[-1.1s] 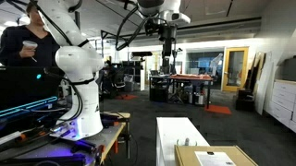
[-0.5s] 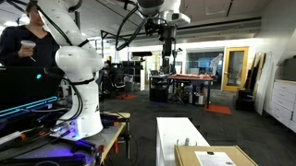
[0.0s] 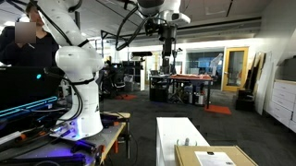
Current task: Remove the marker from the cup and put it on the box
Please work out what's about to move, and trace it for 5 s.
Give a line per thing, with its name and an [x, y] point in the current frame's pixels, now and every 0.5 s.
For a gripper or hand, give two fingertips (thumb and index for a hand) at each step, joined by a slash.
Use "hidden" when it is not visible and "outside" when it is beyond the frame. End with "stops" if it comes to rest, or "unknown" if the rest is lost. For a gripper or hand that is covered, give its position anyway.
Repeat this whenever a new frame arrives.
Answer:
black two-finger gripper: [166, 67]/[164, 69] [167, 68]/[164, 70] [173, 76]/[166, 77] [178, 91]/[168, 90] [181, 103]/[168, 101] [180, 109]/[167, 105] [182, 115]/[169, 110] [188, 122]/[174, 117] [195, 132]/[179, 126] [196, 139]/[179, 132] [194, 142]/[178, 135]
operator's hand: [25, 35]/[30, 36] [33, 38]/[38, 41] [45, 43]/[51, 47] [57, 53]/[62, 56] [59, 60]/[63, 63] [35, 29]/[39, 32] [31, 31]/[36, 34] [31, 36]/[37, 39] [35, 40]/[41, 44] stops

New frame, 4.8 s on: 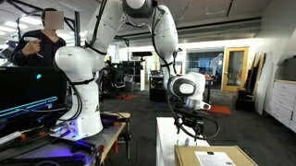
grey marker with blue cap: [187, 146] [187, 146] [187, 146] [188, 146] [188, 146] [189, 144] [191, 138] [198, 134] [212, 132] [223, 138] [217, 149]
black two-finger gripper: [195, 141]/[178, 134] [193, 143]/[178, 137] [191, 145]/[178, 141] [190, 145]/[180, 143] [190, 145]/[184, 143] [191, 142]/[186, 141] [192, 137]/[188, 137] [199, 134]/[194, 133] [212, 131]/[207, 130] [220, 136]/[214, 134] [209, 149]/[205, 146]
operator's hand: [34, 41]/[40, 45] [35, 42]/[40, 46] [35, 42]/[41, 46] [36, 42]/[41, 46] [36, 42]/[42, 46] [34, 39]/[40, 43] [30, 32]/[35, 35] [24, 28]/[29, 31] [16, 25]/[22, 30] [15, 33]/[21, 38] [16, 40]/[22, 46]

